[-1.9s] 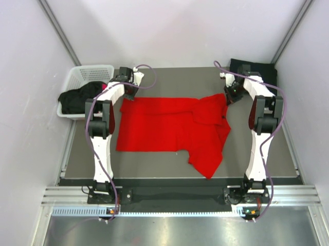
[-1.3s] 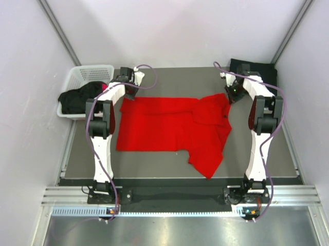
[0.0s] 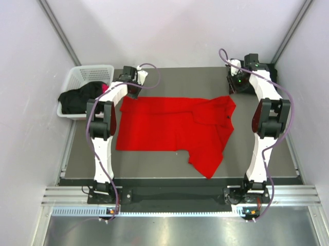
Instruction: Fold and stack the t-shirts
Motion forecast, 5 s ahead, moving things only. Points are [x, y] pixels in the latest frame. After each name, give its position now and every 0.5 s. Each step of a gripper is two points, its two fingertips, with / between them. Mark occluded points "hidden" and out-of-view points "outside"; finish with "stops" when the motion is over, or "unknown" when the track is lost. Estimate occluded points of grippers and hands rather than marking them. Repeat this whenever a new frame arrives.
robot's left gripper: [136, 98]/[136, 98] [135, 100]/[135, 100] [132, 111]/[132, 111] [131, 127]/[131, 127] [131, 127]/[131, 127] [132, 117]/[132, 117] [136, 102]/[136, 102] [136, 103]/[136, 103] [135, 102]/[135, 102] [134, 104]/[134, 104] [133, 104]/[133, 104]
robot's right gripper: [230, 94]/[233, 93] [226, 115]/[228, 114] [224, 124]/[225, 121] [226, 132]/[227, 130] [236, 131]/[237, 129] [237, 123]/[239, 120] [229, 99]/[232, 96] [196, 118]/[197, 113] [196, 121]/[196, 116] [195, 122]/[196, 117] [196, 121]/[196, 119]

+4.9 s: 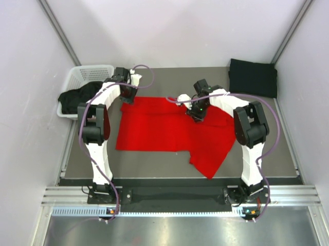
robot's right gripper: [195, 122]/[196, 118] [196, 118]/[196, 118] [196, 122]/[196, 118] [196, 125]/[196, 122] [195, 124]/[196, 121] [196, 121]/[196, 121] [198, 119]/[198, 119] [199, 122]/[199, 122] [205, 117]/[207, 114] [225, 120]/[227, 118] [226, 125]/[229, 123]

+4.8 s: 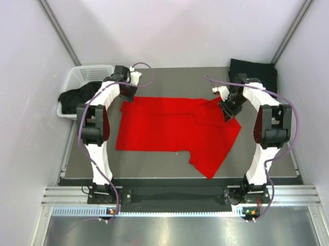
robot's right gripper: [226, 121]/[229, 119] [225, 128]/[228, 126] [226, 127]/[226, 127] [228, 123]/[228, 123] [226, 127]/[226, 127] [228, 127]/[231, 125] [222, 101]/[225, 99] [228, 100]/[231, 99] [228, 105]/[231, 104] [227, 106]/[230, 105] [226, 104]/[228, 103]

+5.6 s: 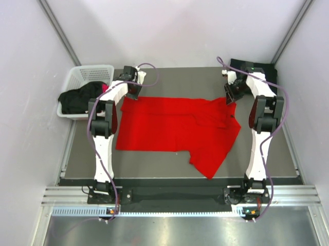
robot's left gripper: [135, 100]/[135, 100] [135, 100]/[135, 100] [135, 100]/[135, 100] [135, 99]/[135, 99] [134, 99]/[134, 99] [133, 99]/[133, 99] [131, 96]/[131, 96] [125, 97]/[125, 97] [126, 86]/[127, 87] [125, 88]/[133, 91] [120, 106]/[128, 109]
robot's right gripper: [226, 105]/[228, 104] [226, 105]/[226, 105] [231, 106]/[231, 106] [230, 97]/[233, 96] [225, 102]/[227, 101] [224, 102]/[226, 101] [220, 97]/[221, 96] [221, 95]/[223, 94] [220, 90]/[223, 88] [215, 133]/[216, 123] [219, 168]/[214, 160]

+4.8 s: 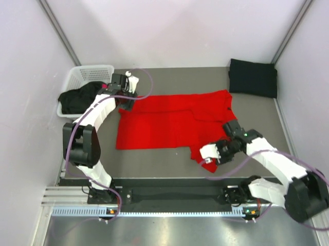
red t-shirt: [179, 125] [179, 125] [179, 125] [179, 124] [179, 124] [179, 124] [178, 119] [177, 113] stops
robot's left gripper: [122, 105]/[131, 108] [120, 107]/[128, 110] [117, 110]/[125, 113] [120, 135]/[126, 140] [117, 149]/[122, 154] [119, 149]/[119, 149] [118, 142]/[118, 142] [117, 123]/[117, 123] [117, 117]/[117, 117] [116, 104]/[117, 106] [122, 106]/[125, 108]
robot's right gripper: [219, 159]/[216, 151] [216, 173]/[211, 166] [212, 168]/[212, 168] [215, 160]/[215, 160] [214, 159]/[214, 159] [213, 158]/[213, 158] [217, 139]/[217, 139] [222, 109]/[222, 109] [216, 95]/[216, 95] [212, 91]/[215, 86] [229, 108]/[234, 103]

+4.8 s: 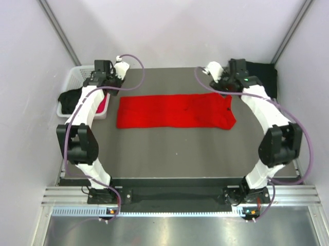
robot's left gripper: [115, 89]/[119, 91] [126, 121]/[128, 122] [127, 123]/[129, 124] [127, 122]/[129, 123] [127, 122]/[129, 123] [126, 122]/[129, 123] [126, 120]/[128, 121] [126, 114]/[128, 115] stops
robot's right gripper: [219, 91]/[224, 86] [229, 120]/[233, 116] [227, 124]/[231, 120] [226, 124]/[226, 123] [225, 125]/[225, 125] [230, 119]/[230, 119] [232, 117]/[232, 116] [236, 117]/[237, 116] [234, 122]/[235, 121] [235, 125]/[236, 124] [241, 124]/[242, 123]

